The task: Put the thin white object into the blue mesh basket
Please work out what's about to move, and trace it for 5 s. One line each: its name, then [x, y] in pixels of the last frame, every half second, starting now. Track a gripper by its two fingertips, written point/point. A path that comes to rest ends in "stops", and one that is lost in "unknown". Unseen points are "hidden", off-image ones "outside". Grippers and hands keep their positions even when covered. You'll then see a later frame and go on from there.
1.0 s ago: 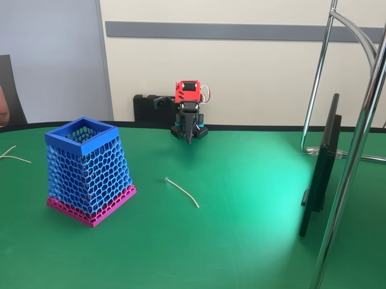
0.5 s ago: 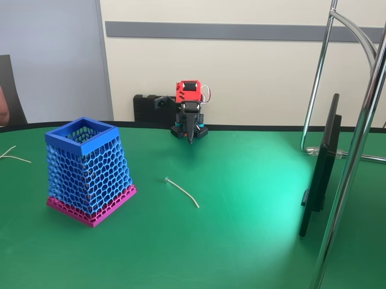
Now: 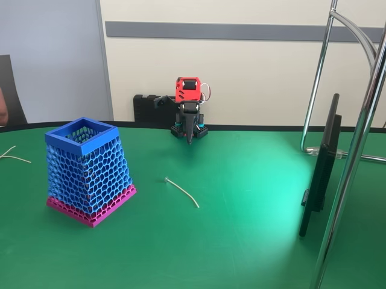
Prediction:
thin white cable: [183, 191] [183, 191] [183, 191] [183, 191] [183, 191] [183, 191] [183, 191] [183, 191] [171, 165] [144, 121] [108, 78]
gripper: [189, 145]/[189, 145] [185, 145]/[185, 145] [179, 149]/[179, 149] [172, 165]/[164, 167] [171, 175]/[163, 177] [177, 180]/[170, 184] [173, 182]/[168, 185] [173, 181]/[172, 182] [166, 163]/[165, 164] [128, 121]/[127, 120] [86, 71]/[86, 70]

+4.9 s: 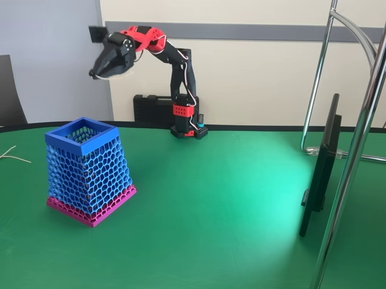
thin white cable: [112, 76] [93, 83] [78, 99] [73, 116] [85, 128] [94, 141] hidden hidden hidden hidden hidden
gripper: [91, 76]/[91, 75] [71, 62]/[71, 62] [51, 63]/[51, 63] [57, 96]/[57, 96] [66, 103]/[67, 104] [83, 117]/[88, 118] [113, 128]/[120, 129] [164, 113]/[164, 113] [186, 113]/[186, 113] [183, 132]/[183, 132] [184, 143]/[184, 143]

